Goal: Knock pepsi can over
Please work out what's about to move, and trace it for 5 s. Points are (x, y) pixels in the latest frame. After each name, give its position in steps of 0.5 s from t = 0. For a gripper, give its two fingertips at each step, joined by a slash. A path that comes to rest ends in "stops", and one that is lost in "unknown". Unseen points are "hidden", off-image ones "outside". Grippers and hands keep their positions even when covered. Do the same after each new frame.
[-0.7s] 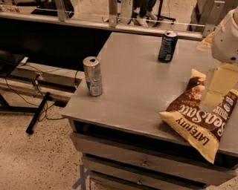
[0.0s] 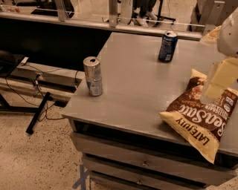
blue pepsi can: (168, 46) (168, 46) (168, 46) (168, 46) (168, 46) (170, 46) (171, 46) (174, 42) (176, 42) (175, 46) (171, 53)
robot gripper with yellow fingers: (206, 102)/(201, 42) (192, 79)/(195, 34) (177, 63)/(186, 30) (165, 54)/(177, 29) (158, 50)/(170, 33) (161, 46)/(170, 33) (164, 42)/(169, 33) (167, 38)/(170, 31) (168, 41)/(169, 32) (167, 48)/(165, 38) (164, 58)/(161, 47)

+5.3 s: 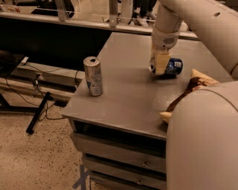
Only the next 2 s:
blue pepsi can: (166, 66) (163, 71) (161, 68) (161, 71) (161, 73)
robot gripper with yellow fingers: (159, 74)/(155, 61) (155, 82)/(151, 66) (153, 79)/(148, 63) (159, 77)/(152, 53) (166, 75)/(156, 44)

